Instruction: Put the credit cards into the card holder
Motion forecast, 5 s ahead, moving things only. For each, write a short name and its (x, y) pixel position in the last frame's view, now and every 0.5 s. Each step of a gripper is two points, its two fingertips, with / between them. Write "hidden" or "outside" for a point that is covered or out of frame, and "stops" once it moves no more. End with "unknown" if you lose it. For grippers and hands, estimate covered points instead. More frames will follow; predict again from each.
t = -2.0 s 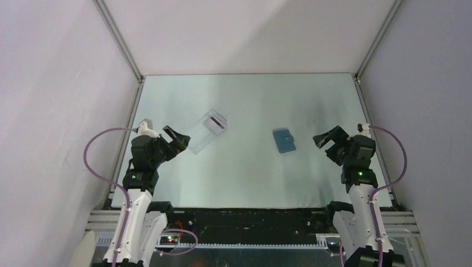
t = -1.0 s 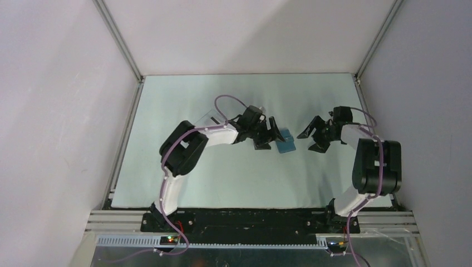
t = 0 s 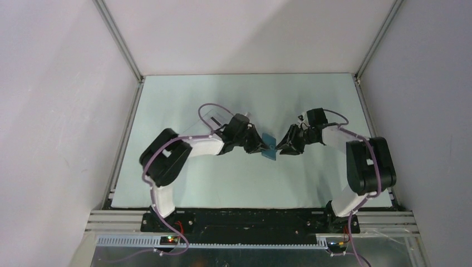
blue card holder: (268, 146) (259, 152) (252, 162) (249, 168) (245, 168) (239, 157) (238, 160) (237, 162) (241, 166) (251, 177) (255, 194)
robot's left gripper: (269, 149)/(269, 149) (257, 151)/(257, 151) (250, 166)/(250, 166) (249, 171)/(249, 171) (246, 173)/(246, 173) (238, 158)/(238, 158) (237, 163)/(237, 163) (237, 164)/(237, 164) (230, 166)/(243, 163) (223, 151)/(238, 162) (246, 156)/(249, 178)
robot's right gripper: (276, 148)/(280, 152) (265, 154)/(281, 156) (254, 165)/(272, 166) (251, 166)/(266, 165) (251, 168)/(255, 167) (270, 171)/(273, 170) (250, 160)/(268, 157) (249, 164)/(253, 164) (253, 161)/(253, 161) (262, 171)/(262, 171) (265, 188)/(265, 188)

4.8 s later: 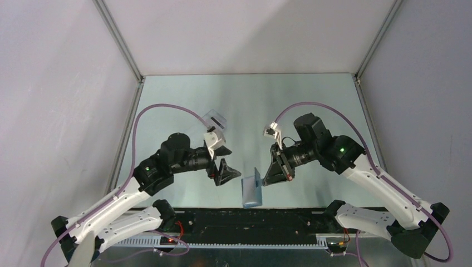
blue card holder: (252, 190) (258, 198) (262, 200) (264, 199) (259, 200) (262, 194) (264, 193) (266, 191) (265, 178) (265, 174) (265, 171)
robot's left gripper: (232, 153)/(241, 172) (261, 158)/(260, 183) (267, 169)/(262, 195) (264, 172)/(259, 194) (264, 169)/(261, 194) (268, 170)/(264, 195) (267, 181)/(265, 189) (265, 177)/(265, 177) (264, 162)/(264, 162) (249, 151)/(255, 166) (240, 161)/(248, 171)
robot's right gripper: (263, 182)/(263, 182) (264, 190)/(264, 190) (266, 186)/(266, 186) (266, 186)/(266, 186) (269, 182)/(269, 182) (268, 185)/(268, 185) (268, 183)/(268, 183) (269, 171)/(271, 161) (269, 176)/(272, 164) (267, 165)/(267, 165) (269, 162)/(269, 162)

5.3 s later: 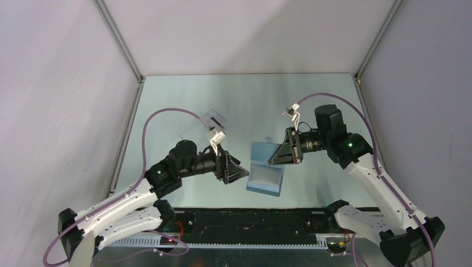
robot's left gripper: (240, 162)/(249, 171) (243, 163)/(250, 171) (242, 159)/(249, 169) (241, 160)/(248, 170) (245, 163)/(252, 172) (249, 163)/(254, 172) (245, 167)/(250, 174) (245, 166)/(250, 173) (248, 164)/(253, 171) (254, 164)/(257, 171) (257, 166)/(259, 176)

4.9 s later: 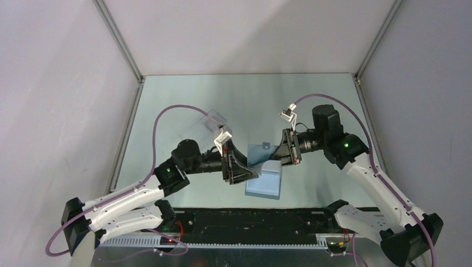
blue card holder: (264, 171) (264, 170) (263, 173) (263, 173) (259, 169) (256, 165) (257, 165) (264, 152) (266, 148) (265, 156) (266, 165)
robot's left gripper: (256, 165)/(259, 174) (260, 169)/(261, 174) (258, 158)/(260, 166) (261, 160)/(261, 161) (258, 158)/(258, 158) (250, 154)/(250, 154) (255, 156)/(255, 156) (255, 151)/(258, 160) (263, 156)/(263, 156) (261, 165)/(261, 165) (261, 174)/(261, 174)
robot's right gripper: (266, 165)/(266, 165) (266, 164)/(266, 164) (265, 167)/(265, 167) (265, 166)/(265, 166) (268, 161)/(268, 158) (274, 160)/(276, 153) (261, 163)/(265, 157) (267, 148)/(267, 148) (271, 142)/(271, 142) (273, 141)/(281, 145) (271, 153)/(273, 153)

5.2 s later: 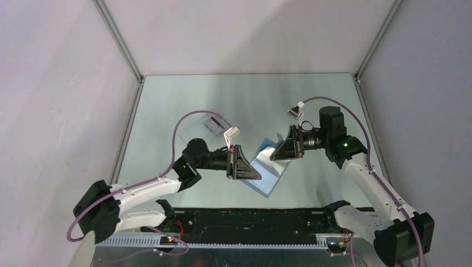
blue card holder: (267, 167) (269, 163) (275, 159) (267, 159) (272, 163) (274, 162) (277, 165) stops
robot's left gripper: (262, 176)/(262, 176) (262, 172)/(262, 172) (255, 162)/(260, 169) (227, 141)/(240, 149) (227, 151)/(242, 154) (231, 153)/(245, 155) (231, 152)/(245, 155) (230, 152)/(244, 154) (214, 150)/(230, 147) (198, 129)/(216, 126) (204, 140)/(213, 141)
robot's right gripper: (271, 158)/(271, 158) (273, 156)/(273, 156) (275, 156)/(275, 156) (271, 150)/(271, 150) (276, 156)/(276, 156) (281, 156)/(281, 156) (280, 156)/(285, 168) (290, 152)/(300, 169) (278, 146)/(294, 153) (272, 159)/(287, 163) (272, 157)/(287, 161)

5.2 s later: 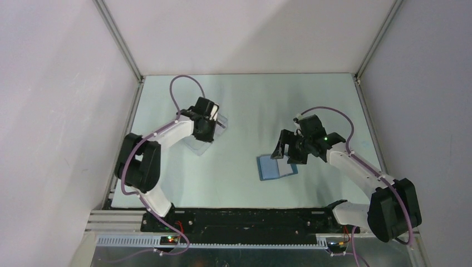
clear plastic tray: (206, 133) (219, 146) (232, 159) (228, 155) (225, 154) (225, 166) (225, 174) (223, 171) stops
white credit card with black stripe: (216, 126) (230, 140) (244, 153) (241, 152) (239, 153) (240, 163) (240, 171) stops
robot's left gripper: (208, 141)/(211, 142) (222, 150)/(222, 150) (224, 163)/(231, 172) (213, 151)/(231, 160) (211, 157)/(229, 157) (212, 163)/(228, 161) (214, 171)/(227, 169) (221, 165)/(232, 164) (225, 167)/(234, 165) (230, 168)/(237, 167) (232, 169)/(235, 169)
robot's right gripper: (272, 157)/(287, 161) (270, 156)/(284, 159) (260, 152)/(274, 155) (246, 144)/(255, 144) (249, 150)/(249, 150) (248, 167)/(248, 167) (241, 170)/(253, 168) (242, 175)/(253, 175) (244, 169)/(251, 169) stops

